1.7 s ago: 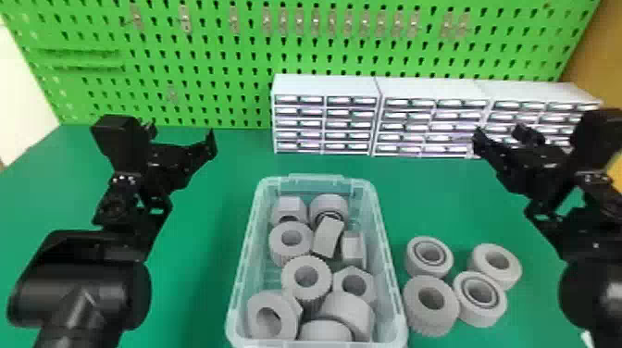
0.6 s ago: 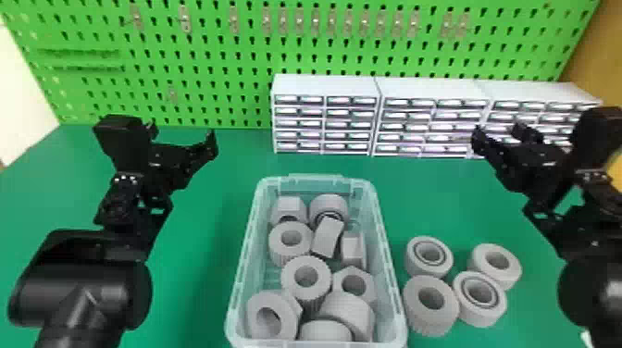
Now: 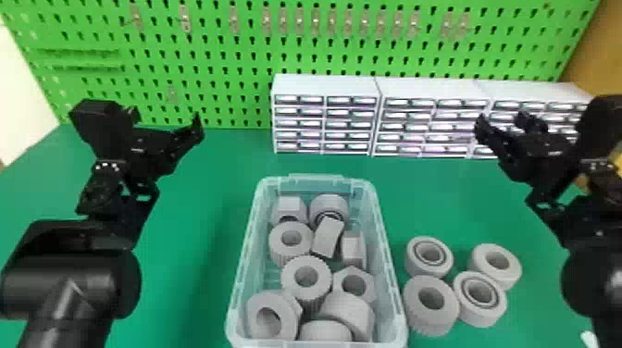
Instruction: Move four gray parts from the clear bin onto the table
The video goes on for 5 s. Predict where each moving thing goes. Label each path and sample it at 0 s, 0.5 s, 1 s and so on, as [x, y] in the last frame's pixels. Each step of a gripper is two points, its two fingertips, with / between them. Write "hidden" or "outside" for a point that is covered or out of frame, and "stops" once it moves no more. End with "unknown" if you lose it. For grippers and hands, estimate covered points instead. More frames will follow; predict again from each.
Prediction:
robot's left gripper: [143, 108]/[199, 113] [145, 104]/[201, 110] [142, 97]/[200, 103] [150, 96]/[208, 103] [152, 92]/[210, 99] [154, 96]/[211, 103] [151, 95]/[209, 102] [153, 101]/[210, 107] [153, 97]/[210, 105] [158, 97]/[215, 106] [162, 101]/[218, 110]
robot's right gripper: [482, 113]/[518, 111] [485, 110]/[521, 108] [484, 104]/[520, 102] [475, 114]/[510, 112] [484, 113]/[518, 113] [478, 111]/[512, 111] [475, 121]/[508, 121] [476, 124]/[509, 124] [470, 119]/[503, 119] [470, 122]/[502, 122] [469, 124]/[502, 124]

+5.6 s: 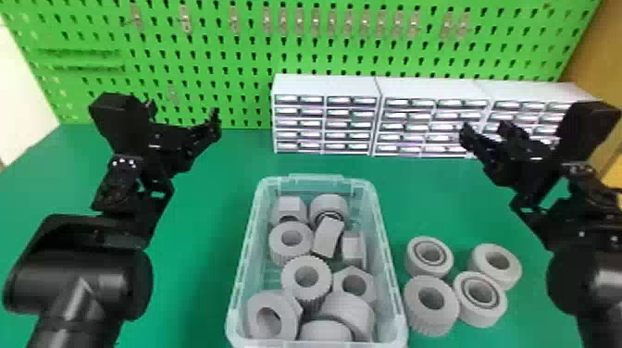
robot's left gripper: [161, 102]/[218, 110] [162, 103]/[218, 111] [161, 102]/[217, 110] [163, 102]/[219, 110] [166, 105]/[222, 114] [175, 104]/[230, 112] stops

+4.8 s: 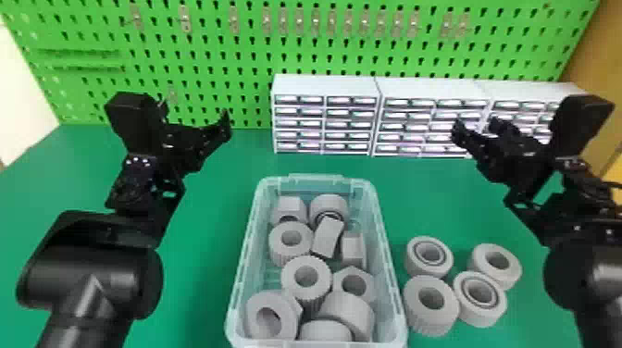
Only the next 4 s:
robot's left gripper: [172, 103]/[228, 111] [173, 104]/[228, 112] [168, 102]/[224, 110] [163, 104]/[220, 112] [163, 96]/[220, 105] [163, 95]/[220, 105] [165, 93]/[222, 104] [163, 95]/[220, 105] [156, 95]/[214, 106]
robot's right gripper: [457, 118]/[490, 117] [455, 121]/[487, 119] [455, 119]/[487, 118] [455, 121]/[487, 120] [461, 121]/[494, 120] [458, 111]/[491, 109] [450, 108]/[483, 106] [446, 115]/[478, 113] [435, 119]/[467, 116]

